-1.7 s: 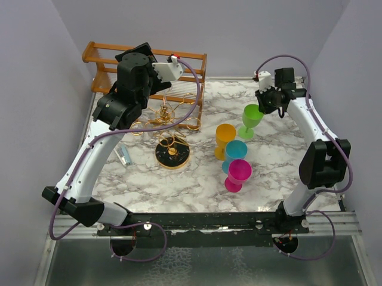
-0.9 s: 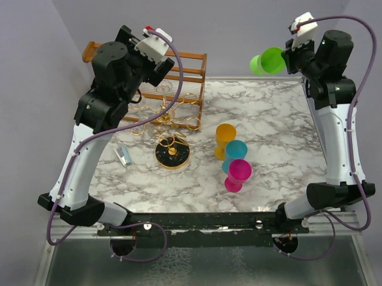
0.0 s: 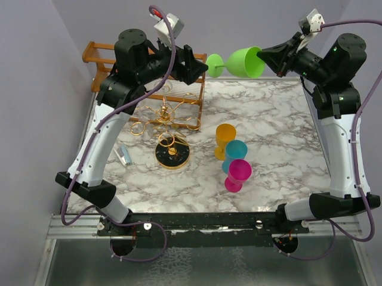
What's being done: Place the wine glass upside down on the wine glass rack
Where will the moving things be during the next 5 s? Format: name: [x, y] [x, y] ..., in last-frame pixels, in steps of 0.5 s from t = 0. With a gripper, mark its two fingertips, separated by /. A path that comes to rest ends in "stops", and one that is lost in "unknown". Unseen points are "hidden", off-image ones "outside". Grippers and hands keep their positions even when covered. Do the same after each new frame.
green plastic wine glass: [239, 63] [236, 70] [235, 71] [225, 69] [208, 69] [183, 90] [153, 119] [122, 131] [110, 133] [120, 132] [128, 133]
robot's left gripper: [192, 55]/[207, 65] [196, 71]/[208, 73] [203, 76]/[207, 76] [204, 74]/[204, 74] [177, 64]/[178, 64] [151, 67]/[152, 67] [132, 97]/[132, 98] [102, 104]/[102, 105] [88, 108]/[88, 109] [112, 107]/[112, 108] [127, 107]/[127, 107]
robot's right gripper: [258, 52]/[259, 51] [255, 58]/[255, 57] [254, 59]/[254, 58] [254, 62]/[255, 60] [251, 75]/[261, 59] [254, 76]/[267, 59] [253, 79]/[265, 63] [253, 80]/[265, 63] [252, 82]/[264, 66] stops

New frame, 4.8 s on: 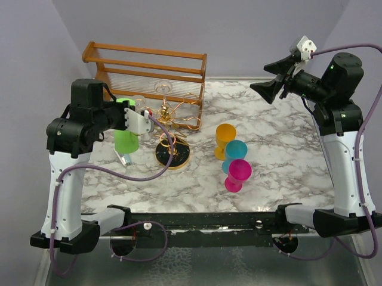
green plastic wine glass: [126, 132] [133, 134] [138, 135] [142, 139] [142, 144] [141, 148] [140, 151] [139, 153] [141, 154] [144, 150] [147, 146]
robot's left gripper: [123, 107]/[123, 107] [134, 107]/[134, 108] [142, 110]/[142, 111] [147, 114]/[146, 115] [148, 120]/[147, 120] [146, 123]/[146, 124] [144, 125]/[144, 126] [141, 127]/[141, 128] [140, 129]/[140, 131] [139, 130]/[139, 133] [137, 132]/[137, 137]

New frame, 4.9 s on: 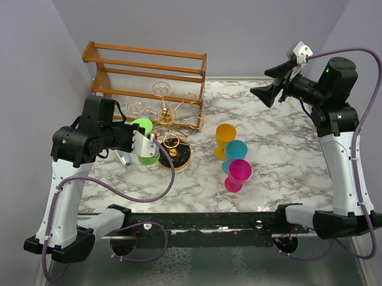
orange plastic wine glass: [224, 140] [224, 140] [224, 140] [224, 140] [224, 140] [228, 126] [246, 95] [260, 84] [263, 78] [250, 74] [239, 71]
robot's left gripper: [138, 132]/[137, 136] [135, 134]/[135, 139] [131, 115]/[137, 138] [118, 92]/[136, 116] [119, 90]/[136, 114] [121, 84]/[141, 106] [119, 64]/[145, 83] [139, 54]/[163, 69] [172, 51]/[188, 60] [192, 53]/[206, 60] [201, 67]/[210, 67]
robot's right gripper: [251, 89]/[264, 72] [252, 90]/[266, 74] [242, 106]/[252, 94] [229, 127]/[237, 117] [228, 131]/[231, 129] [232, 117]/[233, 116] [253, 86]/[254, 86] [272, 72]/[273, 72] [281, 69]/[282, 68] [263, 58]/[264, 57] [254, 59]/[255, 58]

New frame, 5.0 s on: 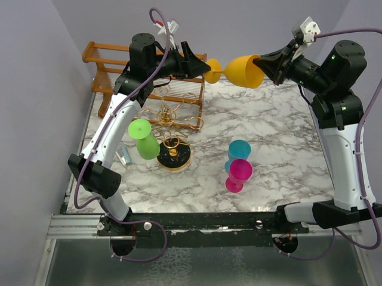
orange plastic wine glass: [239, 71] [239, 71] [235, 72] [215, 54] [220, 73] [218, 104] [211, 120] [206, 121] [201, 120] [199, 119] [197, 118]
robot's left gripper: [201, 67]/[210, 67] [208, 71]/[211, 71] [208, 70]/[208, 70] [182, 45]/[183, 45] [193, 50]/[193, 50] [205, 76]/[205, 76] [207, 96]/[207, 97] [202, 98]/[202, 98] [197, 97]/[197, 98] [194, 96]/[195, 96] [190, 95]/[190, 96]
robot's right gripper: [254, 59]/[255, 58] [254, 58]/[255, 58] [249, 66]/[257, 56] [252, 80]/[270, 59] [263, 80]/[288, 59] [269, 78]/[296, 60] [268, 80]/[294, 62] [266, 82]/[291, 65] stops

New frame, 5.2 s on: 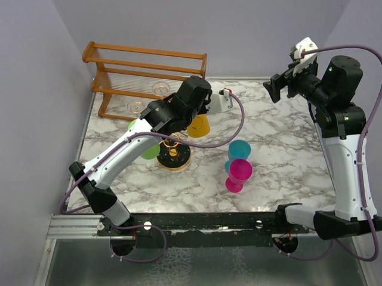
robot's left gripper: [189, 95]/[189, 95] [187, 95]/[187, 96] [185, 98]/[185, 99] [183, 98]/[183, 99] [181, 95]/[181, 96] [183, 95]/[183, 96] [186, 94]/[186, 95] [189, 96]/[189, 96] [191, 97]/[192, 100] [193, 96]/[195, 101] [193, 94]/[196, 101]

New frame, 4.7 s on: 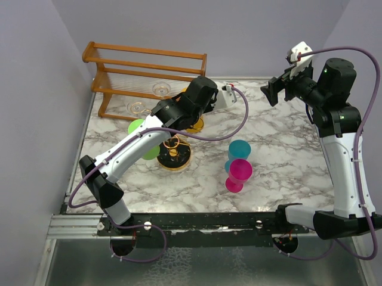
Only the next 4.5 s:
blue plastic wine glass: [238, 155] [238, 155] [238, 155] [238, 155] [238, 155] [238, 155] [238, 149] [244, 113] [251, 70] [240, 60]
robot's left gripper: [193, 95]/[196, 101] [196, 94]/[199, 102] [201, 98]/[205, 107] [186, 84]/[199, 105] [168, 74]/[185, 96] [164, 73]/[182, 95] [164, 74]/[182, 96] [160, 74]/[180, 94] [166, 70]/[186, 87] [177, 56]/[196, 65]
robot's right gripper: [261, 87]/[284, 70] [261, 87]/[284, 71] [259, 92]/[281, 75] [251, 123]/[265, 108] [246, 140]/[254, 127] [241, 145]/[244, 140] [242, 140]/[243, 140] [256, 97]/[257, 97] [262, 60]/[263, 59] [255, 50]/[256, 49]

